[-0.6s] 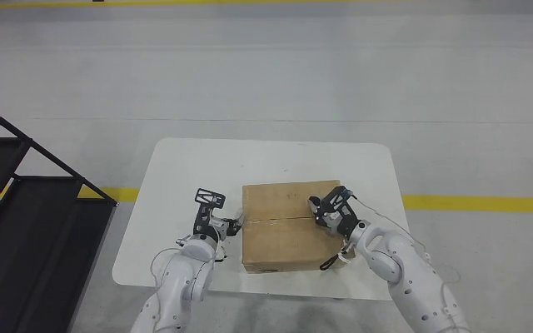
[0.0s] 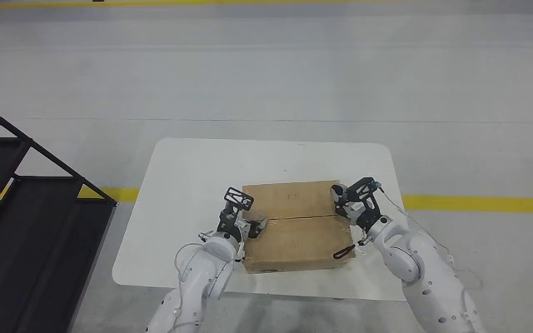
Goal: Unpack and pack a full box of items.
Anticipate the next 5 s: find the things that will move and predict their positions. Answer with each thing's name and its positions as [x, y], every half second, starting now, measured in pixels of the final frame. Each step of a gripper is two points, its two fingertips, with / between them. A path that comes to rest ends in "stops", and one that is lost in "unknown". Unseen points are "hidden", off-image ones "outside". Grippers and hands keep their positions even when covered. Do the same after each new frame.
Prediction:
left gripper: [269, 217]/[266, 215] [279, 216]/[275, 214] [288, 215]/[285, 214] [294, 215]/[291, 213] [295, 215]/[292, 214] [288, 213]/[284, 212] [270, 207]/[265, 204] [256, 203]/[249, 199] [257, 206]/[250, 201] stops
right gripper: [330, 189]/[335, 186] [348, 189]/[353, 186] [367, 188]/[372, 186] [372, 190]/[377, 188] [358, 196]/[363, 193] [345, 199]/[351, 196] [337, 199]/[342, 195] [329, 199]/[334, 196] [323, 204]/[329, 200] [318, 209]/[323, 205] [316, 210]/[321, 206]

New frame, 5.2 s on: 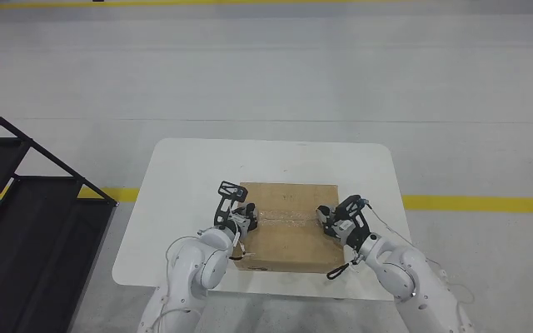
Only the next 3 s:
brown cardboard box: [288, 228] [288, 228] [288, 228] [279, 228] [269, 229] stops
left gripper: [258, 209]/[252, 205] [257, 205]/[251, 201] [255, 206]/[249, 202] [246, 197]/[241, 194] [237, 188]/[232, 185] [227, 183]/[222, 180] [212, 180]/[207, 178]
right gripper: [316, 211]/[321, 206] [320, 203]/[325, 199] [318, 205]/[323, 201] [319, 209]/[324, 206] [320, 214]/[325, 210] [350, 208]/[357, 205] [387, 218]/[397, 217]

